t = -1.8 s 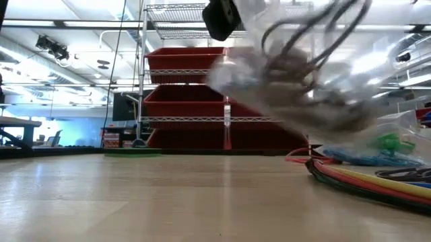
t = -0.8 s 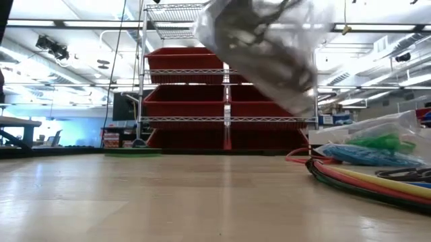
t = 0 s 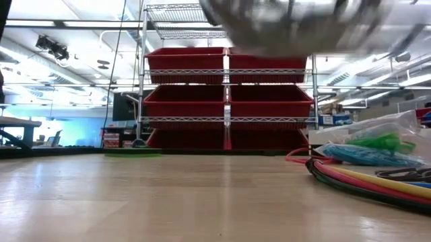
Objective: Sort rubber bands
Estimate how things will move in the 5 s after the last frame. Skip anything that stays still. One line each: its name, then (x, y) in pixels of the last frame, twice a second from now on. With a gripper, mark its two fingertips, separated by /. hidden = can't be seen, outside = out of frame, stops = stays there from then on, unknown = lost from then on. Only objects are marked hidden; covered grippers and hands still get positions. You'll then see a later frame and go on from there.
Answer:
clear zipper bag of black rubber bands: (306, 13) (321, 3) (311, 11) (315, 22) (323, 31) (332, 40) (325, 46) (315, 51) (302, 56) (289, 63) (307, 76)
bundle of black rubber bands: hidden hidden hidden hidden hidden (330, 17) (329, 18) (328, 19) (327, 25) (336, 47) (364, 46)
robot's left gripper: outside outside outside outside outside outside outside (291, 12)/(292, 11) (291, 7)/(292, 5) outside (262, 21)/(262, 18)
robot's right gripper: outside outside outside outside outside outside outside outside (290, 11)/(285, 3) (318, 44)/(314, 39) (364, 14)/(364, 14)

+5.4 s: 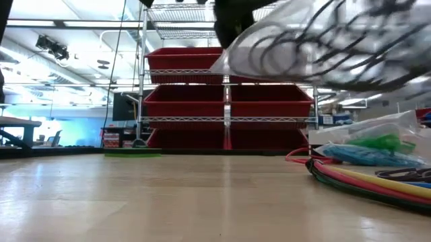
clear zipper bag of black rubber bands: (337, 42) (359, 63) (364, 62) (347, 52) (325, 41) (303, 39) (296, 35) (310, 48) (278, 76) (245, 103) (231, 110)
bundle of black rubber bands: (380, 13) (406, 30) (413, 28) (406, 22) (395, 16) (377, 13) (377, 10) (404, 17) (353, 36) (302, 56) (276, 64)
robot's left gripper: outside outside (247, 7)/outside outside outside outside outside (226, 21)/(225, 22) outside (176, 51)/(176, 51) (170, 85)/(170, 85)
robot's right gripper: outside outside outside outside outside outside outside outside outside (296, 11)/(279, 26) outside

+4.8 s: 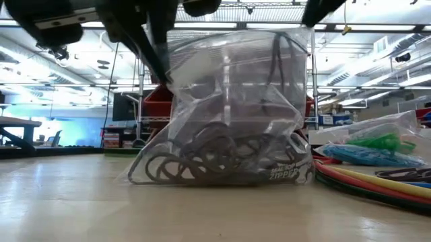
clear zipper bag of black rubber bands: (232, 113) (229, 107) (229, 105) stops
bundle of black rubber bands: (281, 64) (270, 65) (269, 67) (268, 68) (267, 68) (266, 68) (261, 67) (252, 68) (247, 75) (245, 78) (238, 82)
robot's right gripper: (324, 11)/(307, 24) (342, 17)/(333, 21) (349, 108)/(344, 105) (326, 99)/(321, 104) (292, 122)/(288, 126) (284, 102)/(281, 106) (277, 66)/(277, 66) outside (277, 58)/(277, 58) (250, 78)/(250, 78) outside

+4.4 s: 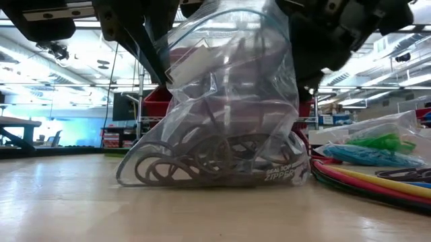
clear zipper bag of black rubber bands: (226, 103) (227, 103) (228, 103) (230, 103) (231, 103) (231, 103) (231, 102) (233, 102) (244, 99) (254, 96) (260, 92)
bundle of black rubber bands: (246, 77) (239, 81) (233, 86) (229, 88) (228, 89) (228, 89) (228, 89) (230, 90) (253, 104) (271, 112) (275, 108)
bundle of black rubber bands: (407, 175) (407, 175) (407, 175) (408, 174) (409, 174) (415, 137) (332, 50) hidden hidden hidden (286, 8)
robot's left gripper: (166, 82)/(166, 82) (166, 82)/(166, 82) (166, 83)/(166, 83) (168, 80)/(168, 80) (167, 80)/(167, 80) (167, 80)/(166, 80) (167, 80)/(167, 80) (174, 76)/(173, 76) (212, 49)/(211, 49) (211, 37)/(211, 37) (229, 24)/(229, 24)
robot's right gripper: (259, 87)/(259, 87) outside (305, 9)/(305, 9) outside outside (414, 65)/(413, 65) outside outside outside outside outside

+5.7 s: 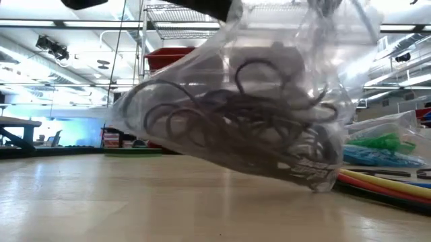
clear zipper bag of black rubber bands: (266, 91) (264, 91) (262, 92) (260, 93) (258, 94) (271, 89) (277, 88) (277, 89) (277, 89) (283, 71) (303, 77)
bundle of black rubber bands: (277, 94) (277, 97) (275, 103) (271, 111) (268, 113) (281, 92) (294, 74) (295, 75) (296, 75) (317, 37) (327, 54)
bundle of black rubber bands: (311, 57) (314, 57) (316, 61) (317, 68) (318, 73) (343, 64) (360, 57) (361, 57) (362, 57) (380, 20) (360, 30)
robot's left gripper: (233, 15)/(233, 15) (235, 13)/(235, 13) (233, 15)/(233, 15) (229, 19)/(229, 19) (229, 20)/(229, 20) outside outside outside outside outside outside
robot's right gripper: outside outside (381, 31)/(369, 47) outside outside outside outside outside outside outside outside

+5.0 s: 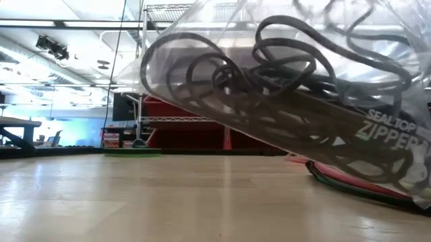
clear zipper bag of black rubber bands: (303, 77) (312, 59) (317, 54) (307, 72) (296, 90) (296, 83) (296, 73) (294, 77) (290, 77) (290, 77) (296, 101)
bundle of black rubber bands: (327, 54) (338, 34) (342, 25) (321, 49) (298, 75) (304, 58) (296, 36) (296, 36) (296, 30) (296, 30) (343, 61)
bundle of black rubber bands: (360, 30) (366, 31) (388, 34) (372, 53) (354, 73) (370, 52) (371, 50) (381, 55) (391, 57) (394, 57) (411, 74)
robot's right gripper: outside outside outside outside outside/(415, 32) (391, 137)/(381, 142) (382, 175)/(374, 175) (364, 189)/(364, 189) (354, 91)/(354, 91) outside outside

